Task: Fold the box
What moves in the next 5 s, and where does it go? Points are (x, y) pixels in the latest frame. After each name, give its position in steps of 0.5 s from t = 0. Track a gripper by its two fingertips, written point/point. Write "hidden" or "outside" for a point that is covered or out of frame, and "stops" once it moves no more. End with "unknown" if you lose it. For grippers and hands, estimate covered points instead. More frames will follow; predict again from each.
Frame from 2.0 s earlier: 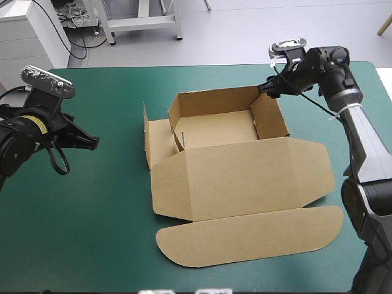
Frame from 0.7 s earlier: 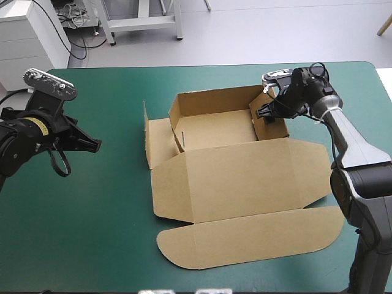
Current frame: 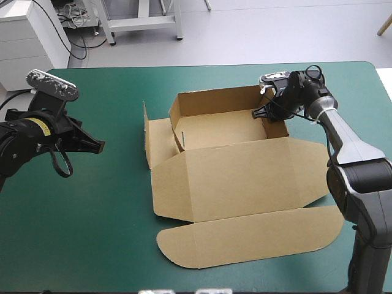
brown cardboard box: (239, 174) (243, 176) (264, 158) (286, 139) (274, 138) (265, 144) (260, 146) (255, 148) (252, 146) (252, 134) (253, 131)
left gripper: (77, 126)/(82, 130) (78, 126)/(83, 130) (78, 125)/(83, 129) (78, 124)/(83, 128) (89, 132)/(92, 135) (109, 145)/(110, 147) (122, 138)/(124, 140) (136, 130)/(138, 133) (149, 121)/(150, 124) (158, 106)/(160, 110) (170, 96)/(173, 103)
right gripper: (270, 121)/(281, 119) (273, 121)/(278, 119) (310, 102)/(315, 101) (348, 83)/(353, 82) (344, 83)/(349, 82) (338, 88)/(343, 87) (330, 88)/(335, 87) (321, 88)/(326, 87) (311, 86)/(316, 85) (299, 82)/(303, 81) (297, 81)/(302, 79)

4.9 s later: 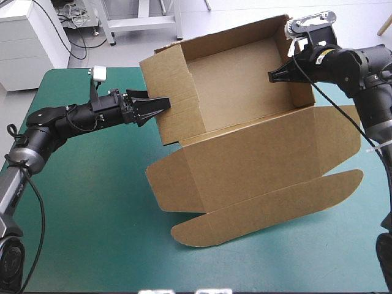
brown cardboard box: (252, 132) (256, 129) (250, 128) (241, 118) (236, 119) (232, 124) (228, 130) (226, 158) (224, 183) (216, 184) (216, 183)
left gripper: (167, 97)/(170, 104) (180, 93)/(184, 98) (176, 90)/(187, 91) (169, 82)/(180, 88) (166, 84)/(175, 90) (163, 88)/(171, 92) (161, 93)/(167, 96) (163, 111)/(169, 113) (165, 129)/(171, 130) (159, 130)/(177, 135) (147, 120)/(172, 126)
right gripper: (297, 81)/(302, 80) (298, 80)/(302, 79) (294, 79)/(299, 78) (292, 72)/(297, 71) (288, 74)/(293, 74) (283, 79)/(288, 78) (278, 84)/(283, 83) (270, 105)/(274, 105) (262, 126)/(266, 125) (251, 133)/(267, 129) (247, 127)/(275, 121)

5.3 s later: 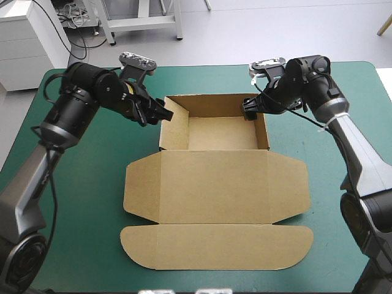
brown cardboard box: (216, 183) (216, 183) (216, 183) (216, 183) (217, 183) (232, 194) (269, 172) (293, 167) (316, 166) (333, 164) (333, 164)
left gripper: (141, 109)/(162, 115) (107, 119)/(125, 125) (99, 153)/(115, 162) (95, 179)/(110, 189) (92, 180)/(108, 190) (91, 181)/(107, 191) (91, 181)/(107, 191) (92, 180)/(108, 190) (93, 179)/(108, 189) (94, 177)/(109, 187) (95, 175)/(110, 184)
right gripper: (251, 118)/(279, 113) (255, 113)/(284, 108) (252, 119)/(281, 114) (245, 132)/(274, 125) (249, 133)/(268, 129) (259, 129)/(264, 128) (300, 110)/(305, 109) (331, 108)/(337, 108) (362, 107)/(369, 109) (380, 103)/(391, 106) (359, 95)/(385, 96)

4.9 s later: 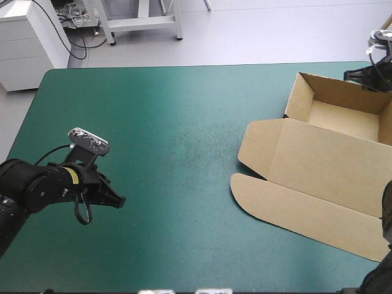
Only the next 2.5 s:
left gripper: (95, 175)/(110, 185) (95, 174)/(110, 184) (89, 194)/(106, 201) (90, 207)/(107, 214) (91, 219)/(109, 227) (92, 228)/(110, 236)
right gripper: (367, 90)/(391, 92) (337, 112)/(364, 109) (334, 158)/(361, 156) (330, 191)/(358, 188) (327, 223)/(355, 219) (324, 247)/(352, 243)

